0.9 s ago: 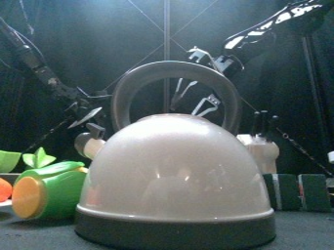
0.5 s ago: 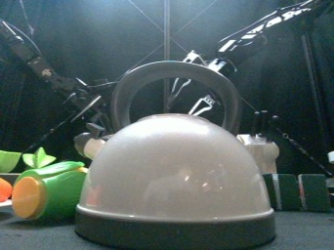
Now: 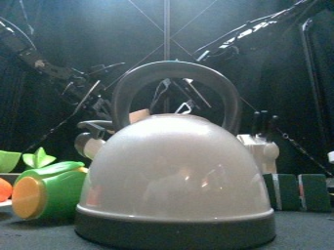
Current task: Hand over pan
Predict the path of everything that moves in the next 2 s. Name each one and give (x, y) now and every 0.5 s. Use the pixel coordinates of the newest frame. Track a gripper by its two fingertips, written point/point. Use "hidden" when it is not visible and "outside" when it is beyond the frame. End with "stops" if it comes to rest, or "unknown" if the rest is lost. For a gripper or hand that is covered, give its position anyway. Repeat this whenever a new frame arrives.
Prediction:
gray pan with tan handle: (111, 126) (112, 129) (114, 129) (119, 129) (125, 130)
left gripper: (120, 121)/(115, 128) (120, 124)/(115, 131) (122, 123)/(117, 131) (127, 122)/(121, 130) (130, 123)/(125, 130)
right gripper: (150, 111)/(168, 121) (145, 112)/(162, 122) (146, 121)/(161, 129) (152, 126)/(160, 131) (155, 128)/(161, 132)

